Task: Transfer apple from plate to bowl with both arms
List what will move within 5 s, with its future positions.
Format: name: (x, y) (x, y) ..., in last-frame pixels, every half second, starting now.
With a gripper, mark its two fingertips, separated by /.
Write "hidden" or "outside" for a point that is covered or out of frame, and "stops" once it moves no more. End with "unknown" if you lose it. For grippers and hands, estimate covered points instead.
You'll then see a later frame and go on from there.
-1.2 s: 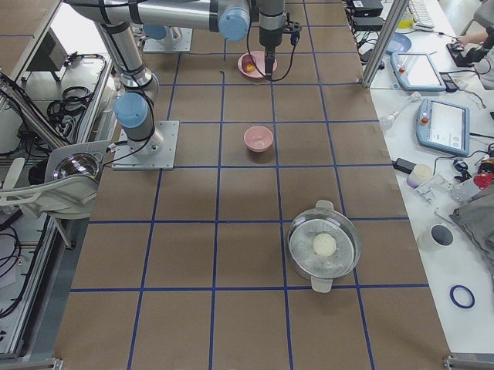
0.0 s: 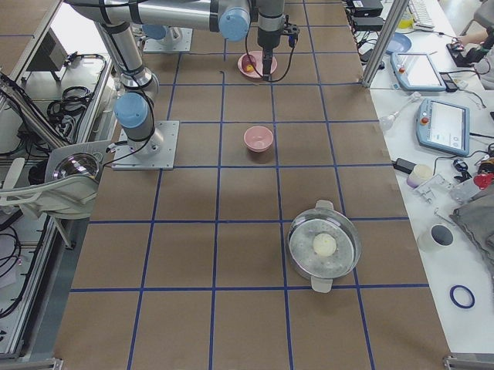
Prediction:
red and yellow apple: (249, 66) (249, 66) (249, 66) (249, 65) (253, 63) (257, 60) (261, 59) (263, 59) stops
right gripper: (266, 81)/(267, 76) (266, 81)/(267, 77) (266, 82)/(267, 77) (267, 82)/(268, 78) (269, 94)/(270, 89) (271, 106)/(272, 101) (271, 120)/(273, 114) (266, 140)/(268, 133) (261, 157)/(264, 150) (259, 158)/(262, 151) (259, 146)/(261, 142)

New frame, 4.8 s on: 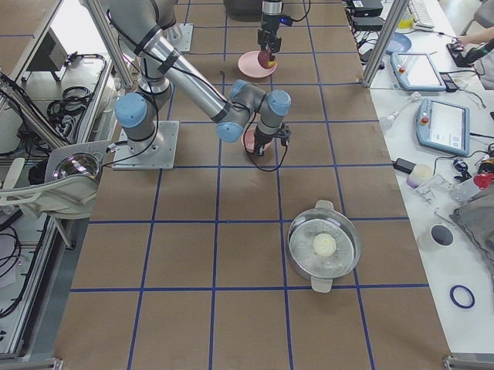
red and yellow apple: (266, 59) hidden hidden hidden hidden hidden hidden (253, 90) (254, 92) (255, 95) (255, 96)
small pink bowl: (257, 140) (258, 119) (258, 99) (256, 91) (257, 96) stops
right gripper: (259, 156)/(261, 151) (259, 135)/(261, 130) (259, 114)/(261, 109) (257, 106)/(259, 101) (262, 108)/(265, 101) (269, 107)/(271, 100) (276, 106)/(278, 100) (278, 101)/(280, 96) (273, 91)/(274, 86) (268, 81)/(269, 76) (264, 75)/(264, 70)
left gripper: (262, 55)/(273, 58) (262, 55)/(274, 57) (263, 54)/(275, 56) (263, 54)/(276, 56) (262, 57)/(274, 59) (257, 67)/(269, 70) (252, 77)/(264, 81) (249, 83)/(260, 89) outside outside outside

